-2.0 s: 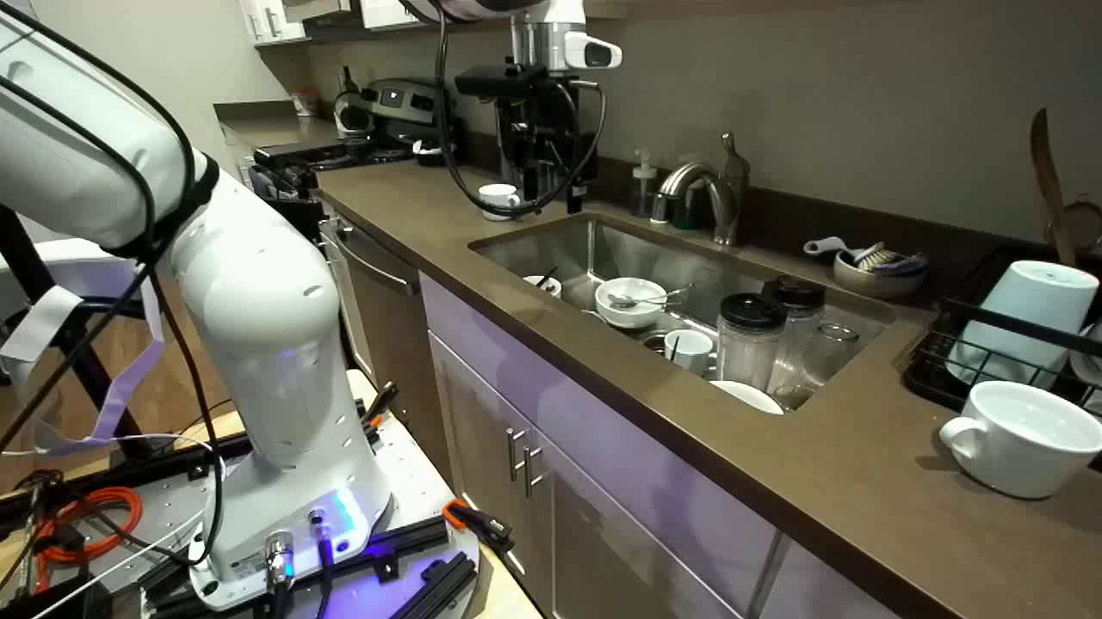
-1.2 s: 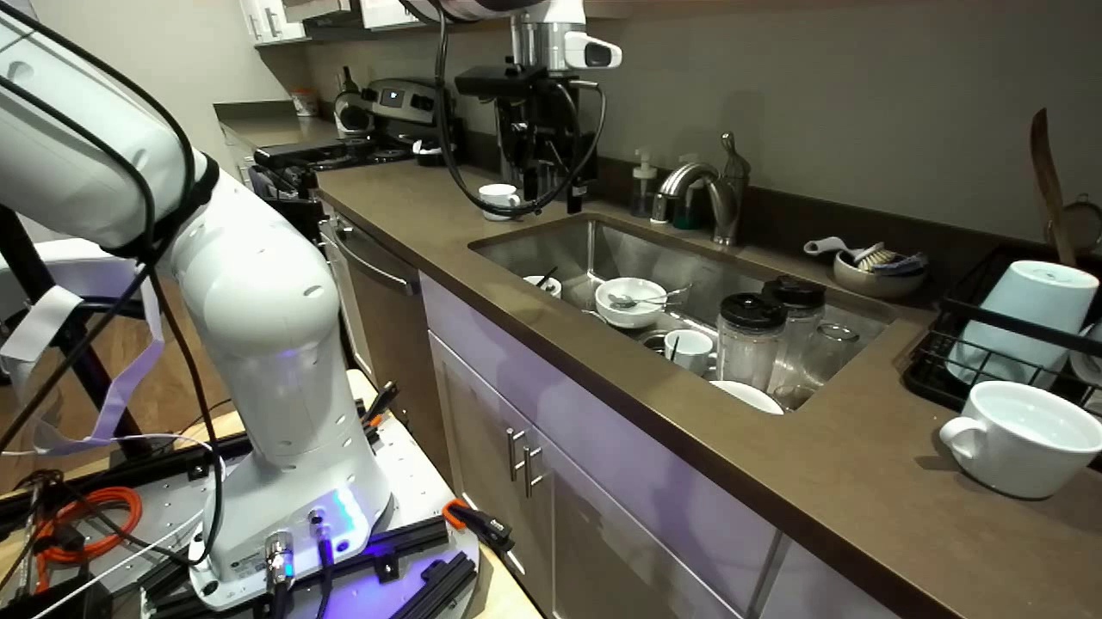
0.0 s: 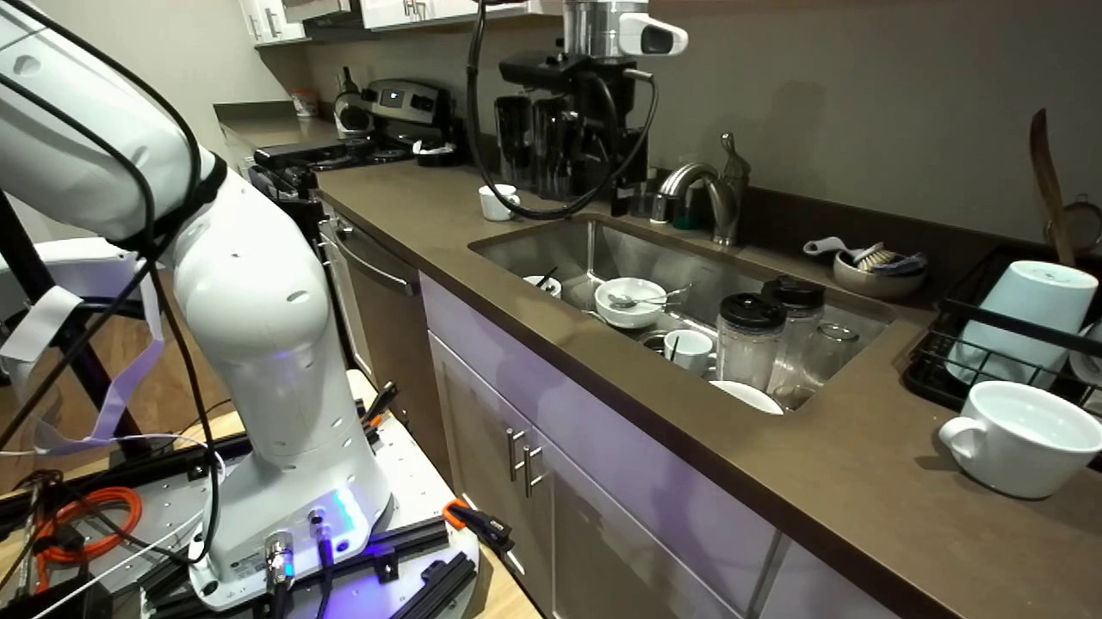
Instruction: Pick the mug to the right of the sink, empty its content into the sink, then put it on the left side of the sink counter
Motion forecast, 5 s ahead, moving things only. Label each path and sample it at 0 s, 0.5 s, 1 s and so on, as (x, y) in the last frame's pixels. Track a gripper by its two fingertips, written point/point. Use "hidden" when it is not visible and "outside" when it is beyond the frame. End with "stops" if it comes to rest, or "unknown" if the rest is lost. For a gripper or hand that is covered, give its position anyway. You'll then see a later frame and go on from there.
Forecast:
gripper: (617, 215)/(580, 197) (692, 228)/(655, 202) (768, 268)/(729, 236) (814, 322)/(780, 281) (858, 369)/(823, 321) (880, 374)/(843, 325) (863, 351)/(823, 308) (901, 386)/(856, 334) (942, 427)/(889, 363) (956, 432)/(902, 375) (982, 456)/(920, 392)

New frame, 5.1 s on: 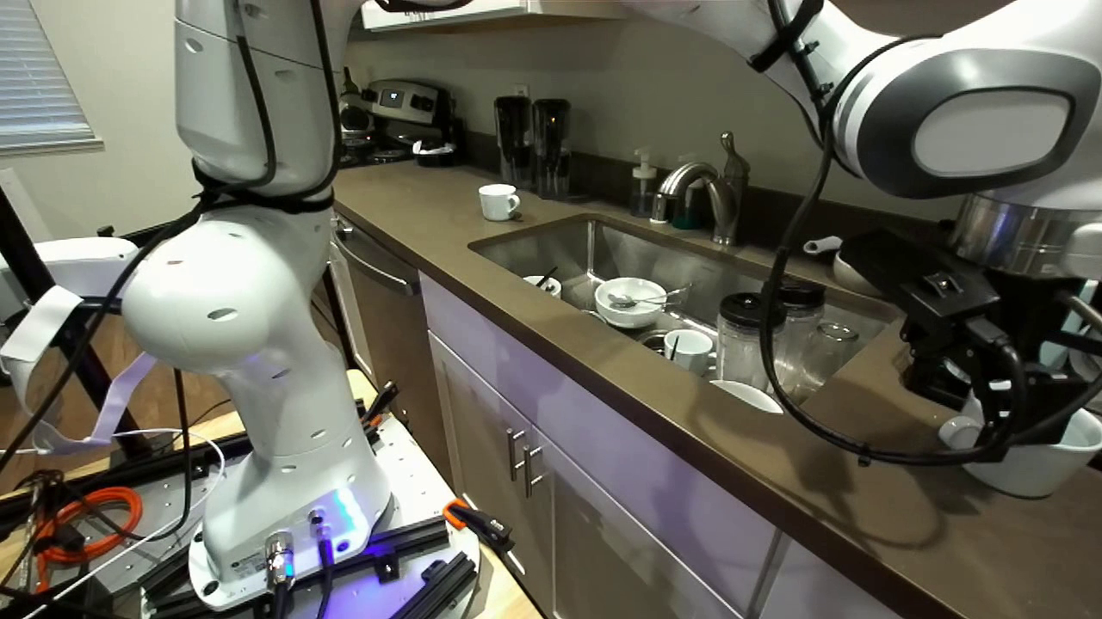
gripper: (983, 460)/(921, 395) (960, 464)/(925, 425) (959, 462)/(932, 431) (952, 456)/(942, 444) (962, 465)/(940, 440) (983, 471)/(945, 431) (971, 455)/(960, 444) (972, 458)/(961, 447) (960, 467)/(949, 455) (963, 455)/(952, 443) (969, 423)/(957, 411)

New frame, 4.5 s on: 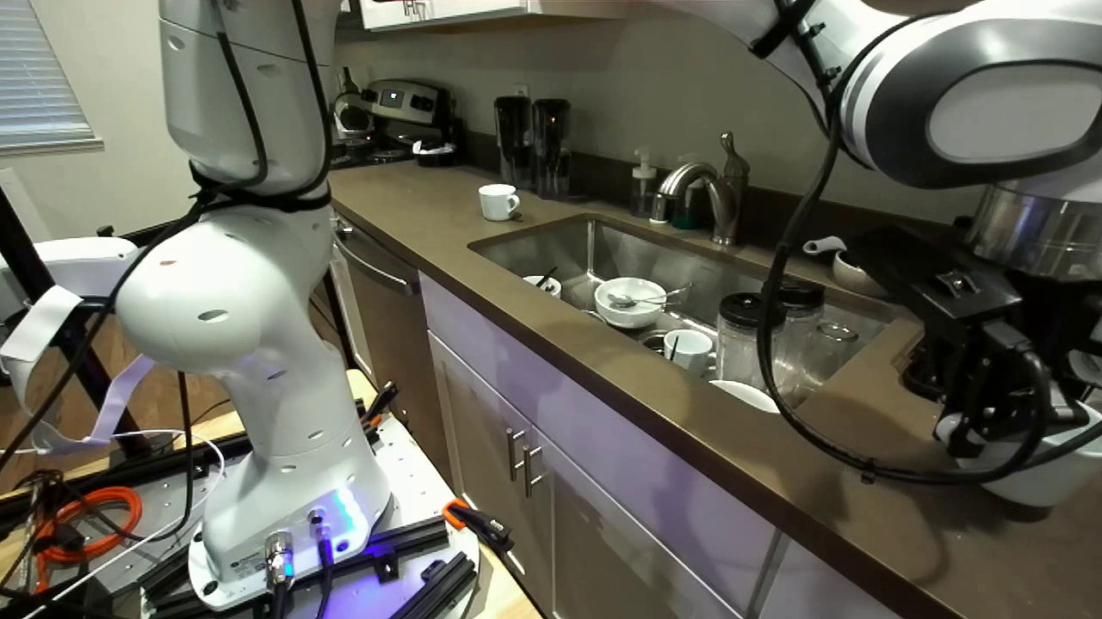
large white mug: (1030, 447) (1024, 419) (1018, 391) (971, 374) (908, 362) (843, 341) (787, 315) (745, 295) (733, 298) (715, 300) (690, 284)
gripper: (961, 457)/(950, 445) (970, 425)/(958, 413) (959, 399)/(947, 388) (906, 386)/(895, 376) (854, 374)/(844, 365) (795, 355)/(786, 348) (743, 327)/(734, 321) (714, 310)/(704, 305) (709, 316)/(699, 311) (702, 318)/(692, 315) (695, 300)/(683, 298)

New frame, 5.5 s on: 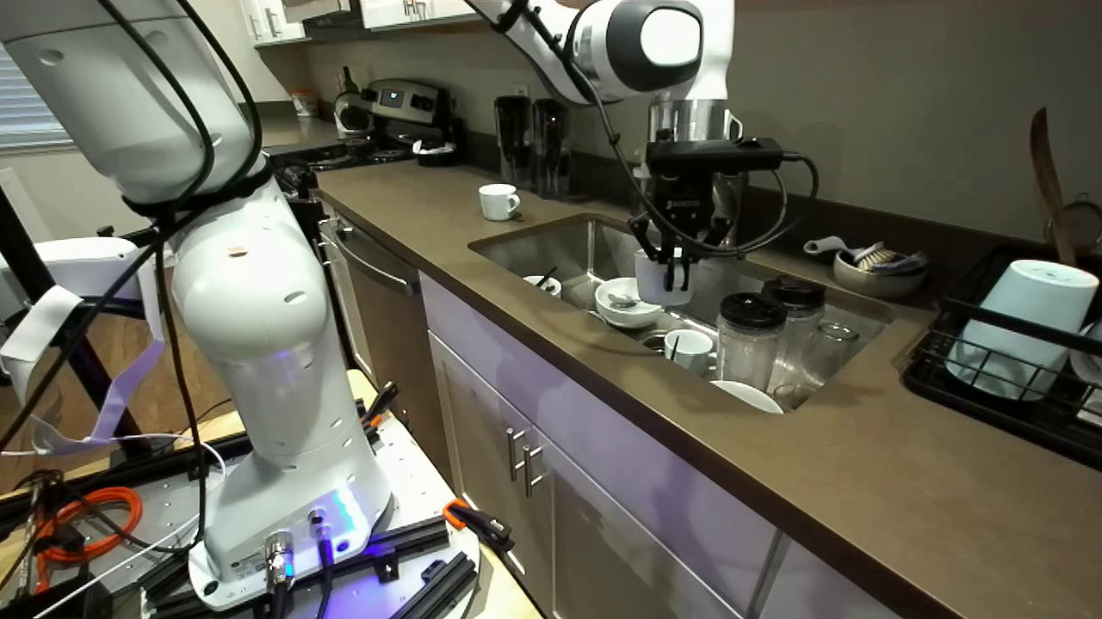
large white mug: (665, 277) (672, 273) (695, 259) (716, 255) (717, 263) (708, 266) (689, 255) (694, 229) (710, 209) stops
gripper: (682, 290)/(671, 290) (699, 276)/(689, 278) (727, 249)/(719, 254) (744, 241)/(736, 248) (742, 251)/(734, 257) (737, 256)/(729, 262) (709, 233)/(702, 240) (710, 200)/(704, 206) (721, 176)/(717, 182) stops

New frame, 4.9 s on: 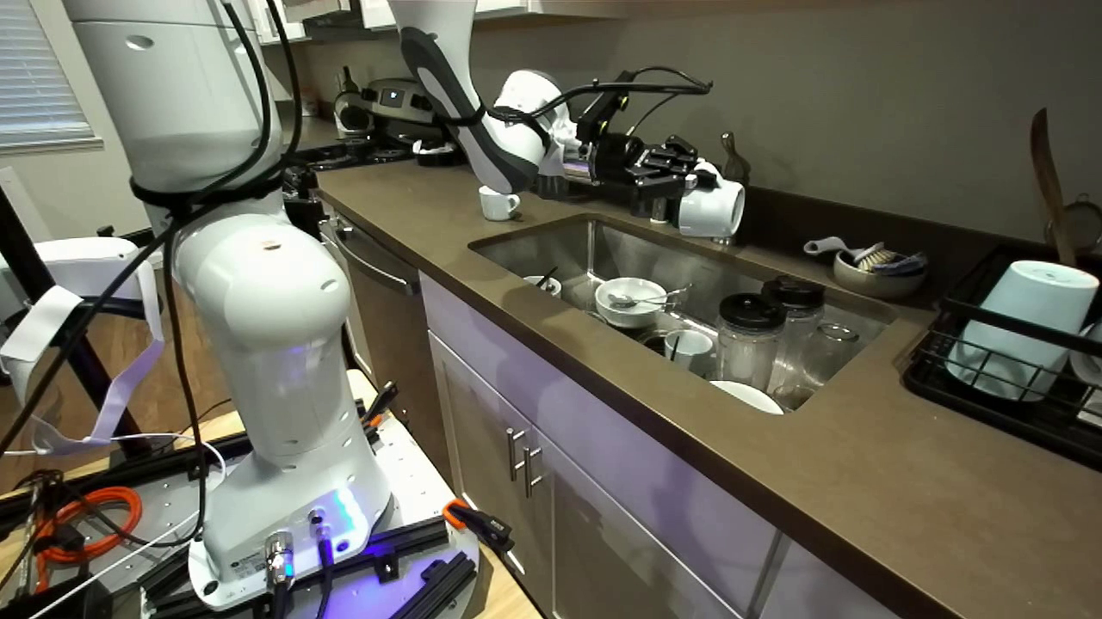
large white mug: (711, 205) (698, 220) (665, 238) (628, 233) (599, 228) (585, 226) (579, 225) (576, 228) (565, 236) (552, 226) (539, 216)
gripper: (722, 171)/(718, 178) (718, 180)/(714, 186) (679, 215)/(675, 221) (646, 215)/(642, 221) (618, 215)/(613, 221) (601, 215)/(597, 221) (601, 216)/(597, 221) (600, 221)/(596, 226) (587, 230)/(583, 235) (561, 220)/(557, 225) (553, 204)/(549, 208)

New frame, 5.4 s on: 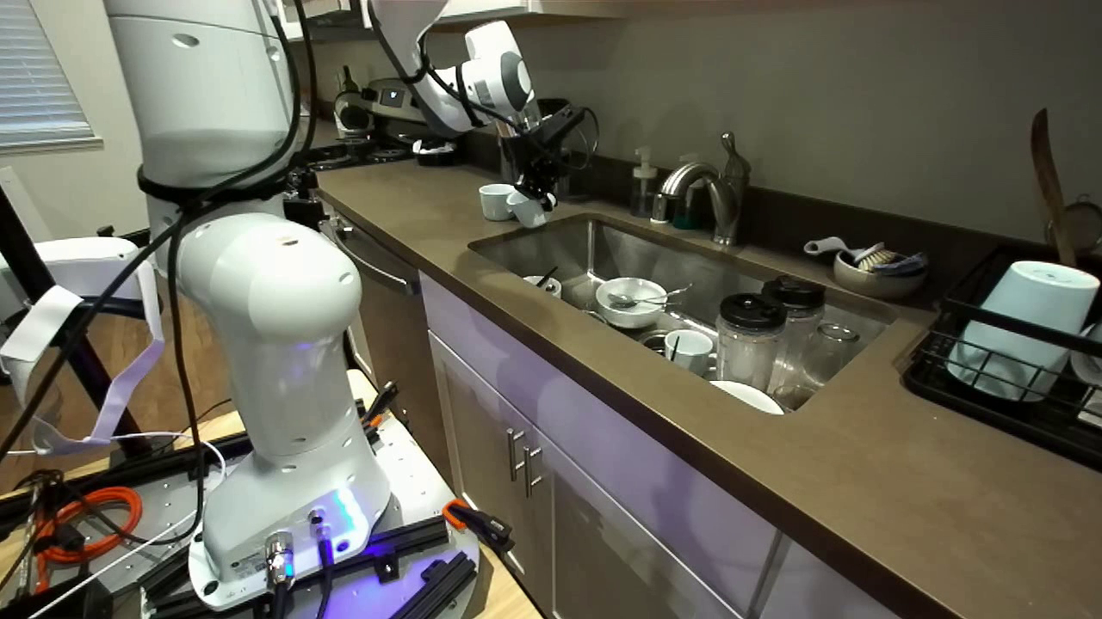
large white mug: (529, 208) (521, 209) (513, 211) (505, 211) (499, 211) (494, 210) stops
gripper: (554, 206)/(550, 210) (549, 215)/(545, 218) (541, 210)/(537, 213) (528, 209)/(524, 212) (519, 212)/(515, 215) (513, 215)/(508, 217) (512, 215)/(507, 217) (508, 215)/(503, 216) (504, 226)/(490, 229) (505, 220)/(480, 225) (511, 208)/(484, 214)

